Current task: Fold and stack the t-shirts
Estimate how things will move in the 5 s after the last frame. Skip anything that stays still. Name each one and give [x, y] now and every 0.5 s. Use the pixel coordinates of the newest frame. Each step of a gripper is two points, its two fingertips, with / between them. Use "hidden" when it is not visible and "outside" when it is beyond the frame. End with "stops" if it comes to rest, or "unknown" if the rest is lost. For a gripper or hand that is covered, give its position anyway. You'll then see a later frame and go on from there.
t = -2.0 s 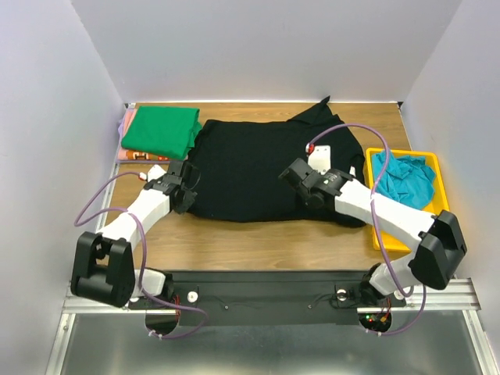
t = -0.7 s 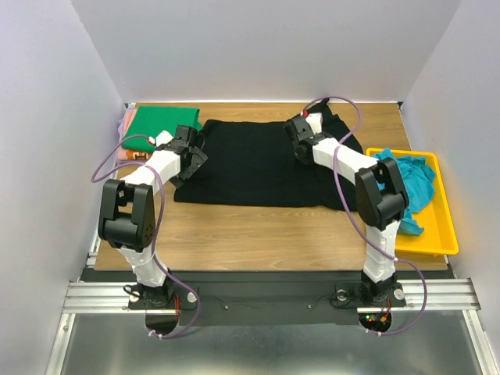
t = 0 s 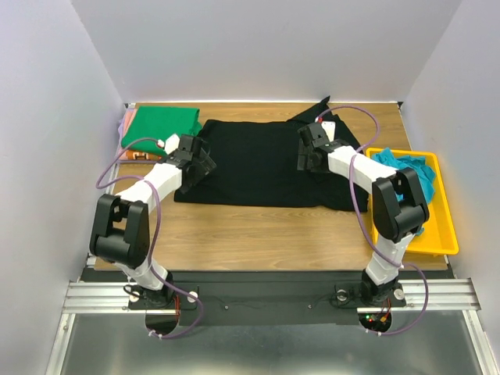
black t-shirt: [272, 161] [272, 161] [272, 161] [272, 162] [276, 182] [277, 191] stops
robot's left gripper: [191, 185]/[210, 169] [191, 195]/[211, 180] [189, 194]/[209, 179] [189, 195]/[209, 180] [189, 219]/[207, 202] [185, 238]/[201, 217] [184, 185]/[205, 167] [202, 139]/[223, 133] [199, 151]/[215, 147] [201, 149]/[212, 146] [206, 152]/[206, 152]
robot's right gripper: [308, 167]/[333, 169] [306, 169]/[329, 175] [317, 127]/[339, 135] [310, 171]/[332, 179] [315, 205]/[335, 217] [317, 221]/[338, 233] [316, 177]/[338, 188] [315, 153]/[338, 162] [317, 153]/[340, 162] [318, 152]/[341, 161] [315, 123]/[335, 132]

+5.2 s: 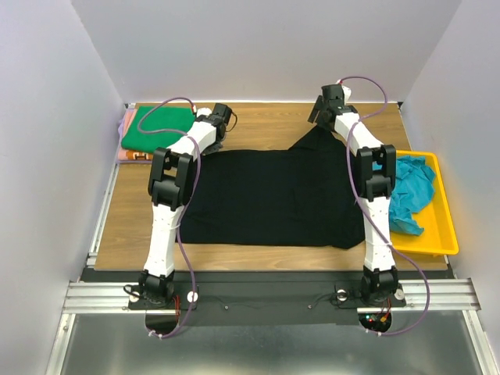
black t-shirt: [277, 192] [277, 192] [276, 194] [275, 198] [274, 204] [273, 210] stops
robot's left gripper: [206, 154]/[206, 154] [206, 153]/[206, 153] [205, 152]/[205, 152] [203, 165]/[203, 165] [199, 176]/[199, 176] [199, 194]/[199, 194] [198, 210]/[201, 208] [184, 216]/[205, 198] [195, 208]/[217, 193] [187, 209]/[207, 195] [186, 209]/[207, 195]
robot's right gripper: [315, 119]/[332, 126] [321, 121]/[323, 122] [328, 131]/[328, 131] [341, 148]/[341, 148] [348, 167]/[348, 167] [350, 183]/[350, 183] [350, 201]/[350, 201] [343, 201]/[367, 213] [313, 215]/[335, 221] [307, 205]/[331, 212] [304, 179]/[328, 185]

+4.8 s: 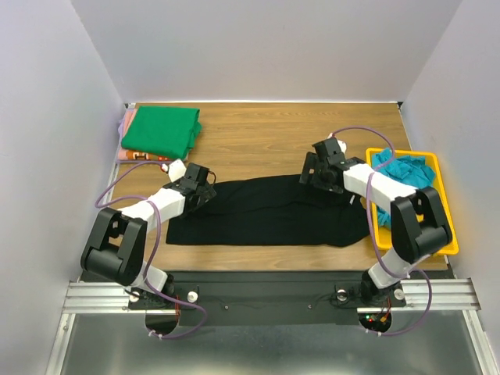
black t-shirt: [271, 211] [271, 211] [271, 211] [271, 211] [271, 211] [271, 211] [271, 211] [271, 211] [268, 200] [260, 173] [266, 179]
robot's left gripper: [186, 209]/[207, 195] [187, 210]/[208, 195] [186, 210]/[207, 196] [186, 211]/[207, 196] [186, 212]/[207, 197] [186, 213]/[207, 199] [185, 213]/[206, 199] [188, 202]/[209, 187] [188, 210]/[209, 196] [227, 226]/[249, 216] [278, 244]/[304, 239]
robot's right gripper: [305, 181]/[329, 188] [309, 185]/[333, 191] [312, 203]/[329, 209] [319, 204]/[320, 204] [313, 206]/[313, 206] [306, 220]/[312, 224] [300, 206]/[321, 218] [304, 191]/[327, 203] [300, 182]/[321, 192] [264, 127]/[281, 133] [255, 119]/[269, 125]

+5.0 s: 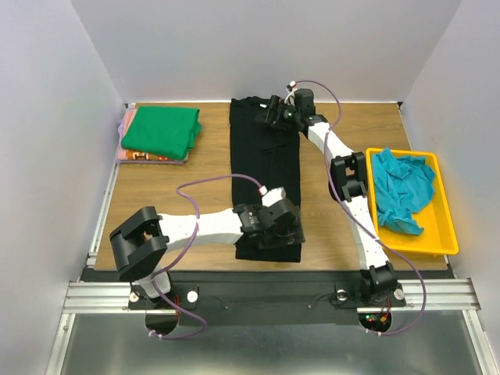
robot's left gripper: [278, 244]/[304, 239] [234, 257]/[260, 249] [197, 242]/[218, 226] [190, 233]/[213, 217] [190, 233]/[213, 218] [192, 233]/[216, 219] [206, 237]/[230, 226] [232, 261]/[257, 258] [247, 262]/[253, 261] [249, 262]/[249, 262] [250, 224]/[250, 224]
robot's right gripper: [255, 119]/[269, 125] [275, 127]/[293, 132] [244, 225]/[267, 216] [239, 228]/[253, 222] [258, 232]/[260, 231] [274, 240]/[274, 240] [278, 251]/[295, 251] [290, 254]/[314, 255] [304, 261]/[317, 262] [306, 260]/[306, 260] [298, 223]/[298, 223]

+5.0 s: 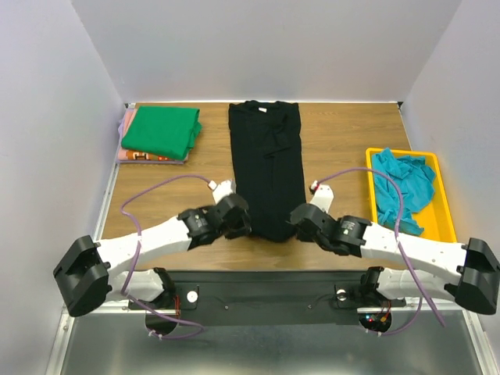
black t-shirt: [268, 171] [268, 163] [267, 155] [267, 151] [266, 151] [266, 151] [272, 161] [275, 170] [276, 177] [274, 168] [273, 165]
robot's left gripper: [250, 228]/[250, 228] [245, 181]/[245, 181] [242, 163]/[242, 163] [233, 160]/[255, 152] [227, 189]/[250, 181] [234, 202]/[247, 197] [240, 200]/[240, 200] [251, 237]/[251, 237] [255, 204]/[255, 204] [237, 163]/[237, 163] [239, 138]/[239, 138]
robot's right gripper: [298, 226]/[298, 226] [300, 179]/[300, 179] [294, 158]/[294, 158] [283, 150]/[305, 155] [293, 181]/[316, 186] [296, 196]/[308, 200] [299, 199]/[299, 199] [308, 231]/[308, 231] [317, 201]/[317, 201] [309, 155]/[309, 155] [309, 133]/[309, 133]

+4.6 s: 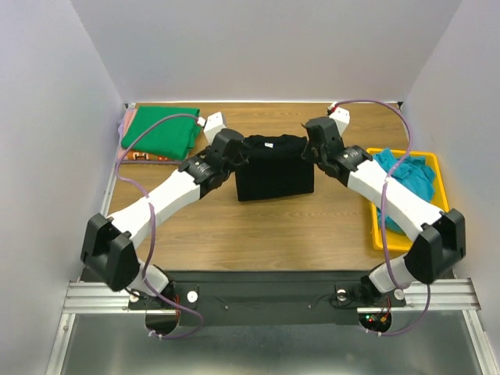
black t-shirt: [274, 167] [273, 165] [272, 162] [272, 160] [272, 160] [269, 159] [249, 151] [219, 135] [193, 120] [171, 113] [166, 116]
robot's left gripper: [238, 156]/[238, 156] [238, 137]/[238, 137] [239, 135]/[241, 134] [221, 150]/[244, 142] [227, 167]/[249, 161] [240, 160]/[250, 157] [233, 152]/[233, 151] [196, 113]/[196, 113] [177, 101]/[178, 101] [151, 89]/[152, 89] [130, 105]/[151, 110]
robot's right gripper: [311, 148]/[311, 148] [306, 132]/[306, 132] [299, 137]/[302, 138] [296, 139]/[318, 146] [304, 189]/[326, 195] [305, 194]/[325, 198] [305, 208]/[324, 211] [306, 209]/[326, 212] [307, 209]/[328, 212] [308, 209]/[329, 212] [309, 211]/[331, 216]

